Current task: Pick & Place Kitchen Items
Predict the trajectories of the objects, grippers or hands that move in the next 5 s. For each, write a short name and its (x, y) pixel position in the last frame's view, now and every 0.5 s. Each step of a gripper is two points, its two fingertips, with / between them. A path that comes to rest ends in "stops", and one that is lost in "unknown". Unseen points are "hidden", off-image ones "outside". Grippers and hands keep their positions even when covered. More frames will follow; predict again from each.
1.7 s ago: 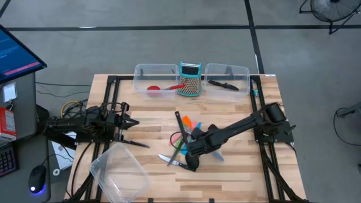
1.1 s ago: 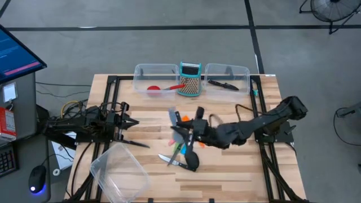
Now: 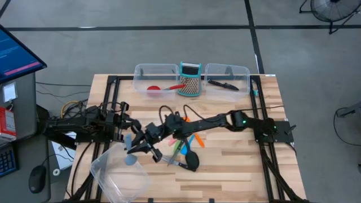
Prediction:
grey-blue serving spoon: (130, 152) (130, 155) (130, 159) (130, 162) (130, 162) (130, 161) (132, 160) (134, 157) stops
robot's right gripper: (126, 152)/(125, 150) (127, 161)/(126, 159) (128, 164)/(127, 163) (127, 164)/(126, 162) (128, 164)/(126, 162) (127, 163)/(125, 161) (128, 164)/(124, 159) (122, 156)/(119, 151) (121, 155)/(118, 149) (121, 161)/(118, 151) (118, 140)/(117, 131)

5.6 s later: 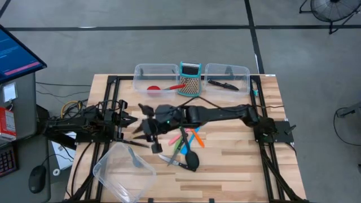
grey-blue serving spoon: (133, 155) (132, 154) (129, 154) (126, 152) (122, 151) stops
black serving spoon: (187, 145) (187, 145) (187, 145) (187, 145) (187, 145) (187, 145) (187, 145) (187, 145) (187, 144) (190, 139) (189, 135)
robot's left gripper: (138, 119)/(138, 119) (138, 119)/(138, 119) (138, 119)/(138, 119) (138, 116)/(138, 116) (138, 112)/(138, 113) stops
robot's right gripper: (134, 139)/(133, 135) (131, 152)/(130, 152) (129, 149)/(129, 149) (147, 139)/(147, 139) (160, 139)/(160, 138) (179, 129)/(183, 122) (178, 119)/(184, 112) (177, 123)/(183, 116) (175, 125)/(180, 119) (175, 124)/(177, 122) (169, 123)/(170, 121)

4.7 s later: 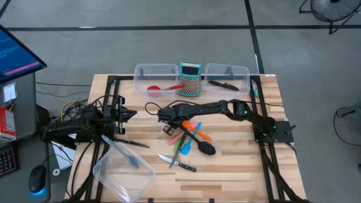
black serving spoon: (192, 136) (186, 133) (176, 131) (153, 137) (142, 146) (133, 155) (132, 159) (134, 159) (135, 159) (136, 159) (132, 164)
robot's right gripper: (174, 123)/(175, 121) (162, 120)/(164, 117) (152, 116)/(154, 112) (138, 133)/(138, 128) (136, 148)/(134, 142) (128, 153)/(125, 149) (124, 149)/(121, 146) (123, 155)/(121, 152) (123, 156)/(121, 153) (123, 155)/(121, 151) (125, 158)/(120, 150)

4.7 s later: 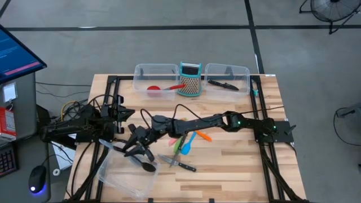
black serving spoon: (136, 160) (130, 166) (124, 172) stops
orange spoon: (195, 130) (195, 130) (195, 130) (195, 130) (195, 130) (195, 130) (195, 131) (193, 128) (193, 118) (198, 111) (199, 114)
robot's right gripper: (123, 156)/(121, 151) (125, 159)/(120, 149) (148, 143)/(147, 132) (182, 127)/(184, 117) (198, 130)/(202, 122) (198, 133)/(203, 126) (198, 137)/(202, 131) (198, 136)/(199, 135) (195, 125)/(195, 125) (200, 120)/(200, 119) (200, 124)/(200, 122)

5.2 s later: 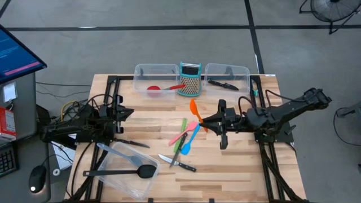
orange spoon: (198, 115) (198, 115) (188, 118) (177, 121) (155, 134) (134, 152) (128, 157) (129, 155) (131, 154) (133, 161) (135, 167)
robot's right gripper: (200, 124)/(200, 122) (200, 124)/(200, 122) (200, 117)/(200, 116) (188, 122)/(189, 121) (157, 141)/(157, 140) (136, 157)/(135, 155) (134, 163)/(134, 161) (137, 161)/(137, 160) (139, 161)/(139, 159) (139, 161)/(139, 158) (138, 154)/(138, 147)

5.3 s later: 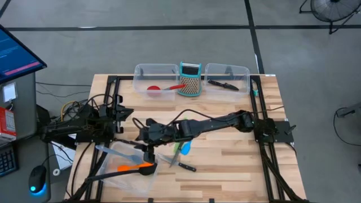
robot's left gripper: (134, 110)/(134, 110) (135, 111)/(135, 111) (138, 111)/(138, 111) (140, 112)/(140, 112) (132, 108)/(132, 108) (129, 108)/(129, 108) (128, 107)/(128, 107) (149, 107)/(149, 107) (144, 132)/(140, 140) (132, 150)/(127, 159) (126, 151)/(121, 160)
robot's right gripper: (134, 147)/(135, 140) (149, 145)/(149, 138) (204, 135)/(204, 133) (236, 122)/(236, 122) (232, 132)/(232, 132) (234, 130)/(234, 130) (234, 129)/(234, 129) (231, 127)/(231, 127) (228, 130)/(228, 130) stops

